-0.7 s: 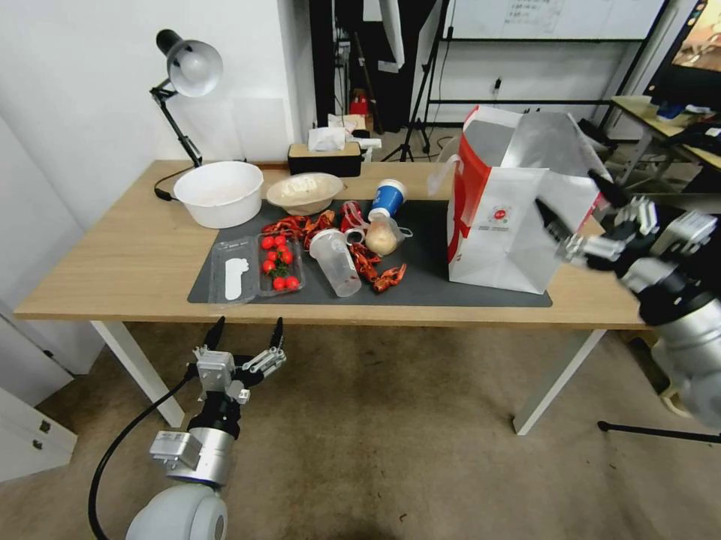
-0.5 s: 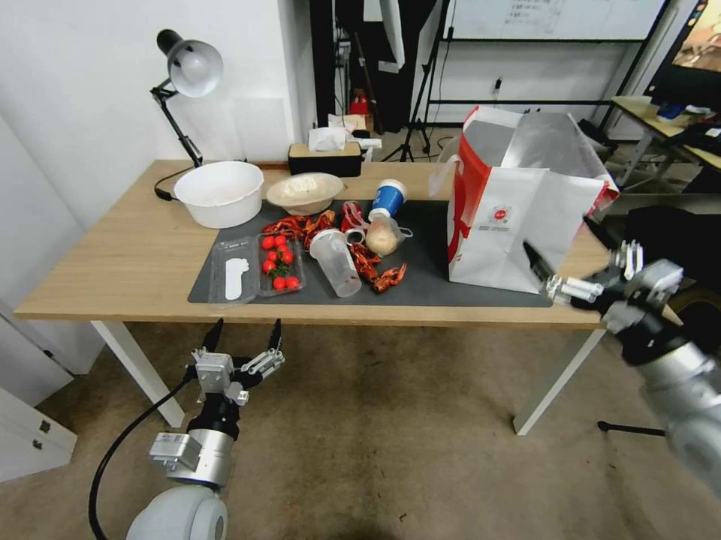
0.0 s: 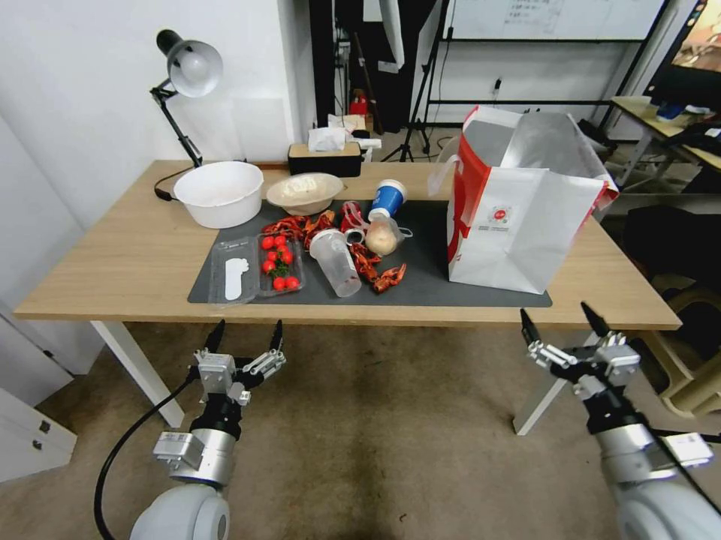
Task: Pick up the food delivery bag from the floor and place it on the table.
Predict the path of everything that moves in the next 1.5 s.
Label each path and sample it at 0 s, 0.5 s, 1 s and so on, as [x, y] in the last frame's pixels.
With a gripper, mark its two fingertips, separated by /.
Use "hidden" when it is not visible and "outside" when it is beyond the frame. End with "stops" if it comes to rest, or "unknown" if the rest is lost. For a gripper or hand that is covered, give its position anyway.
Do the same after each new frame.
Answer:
robot's right gripper: [582, 305]/[523, 311] [566, 328]/[510, 331] stops

